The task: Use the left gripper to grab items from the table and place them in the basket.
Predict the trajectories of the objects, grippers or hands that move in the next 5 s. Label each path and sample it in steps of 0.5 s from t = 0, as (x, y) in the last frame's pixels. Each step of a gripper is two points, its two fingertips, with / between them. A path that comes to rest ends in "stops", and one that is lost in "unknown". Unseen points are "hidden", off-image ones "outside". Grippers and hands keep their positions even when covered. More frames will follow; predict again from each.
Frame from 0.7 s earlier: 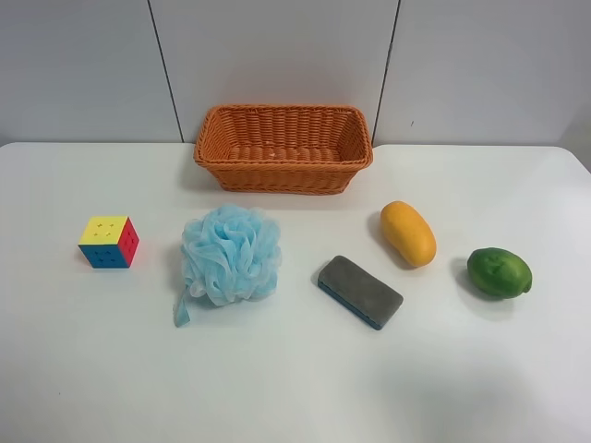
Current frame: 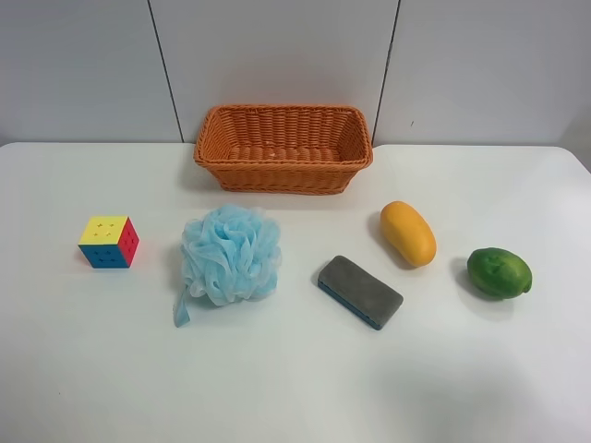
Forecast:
blue bath pouf: (231, 256) (231, 256) (231, 256) (231, 256) (232, 256) (237, 256) (236, 256) (229, 239) (228, 168) (252, 100) (288, 97)
black left gripper: outside outside outside (45, 188)/(98, 194) (137, 225)/(215, 237) (173, 250)/(237, 257) (198, 256)/(229, 259) (207, 247)/(217, 247) (202, 177)/(212, 177) (225, 108)/(235, 107) (265, 104)/(274, 103)

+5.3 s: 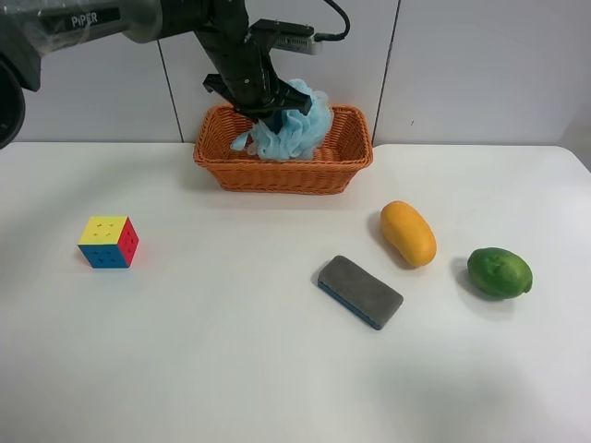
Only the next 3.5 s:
blue bath pouf: (290, 123) (284, 136) (272, 137) stops
black left gripper: (270, 133)/(278, 132) (248, 115)/(299, 126) (201, 80)/(270, 96) (101, 80)/(182, 100) outside outside outside outside

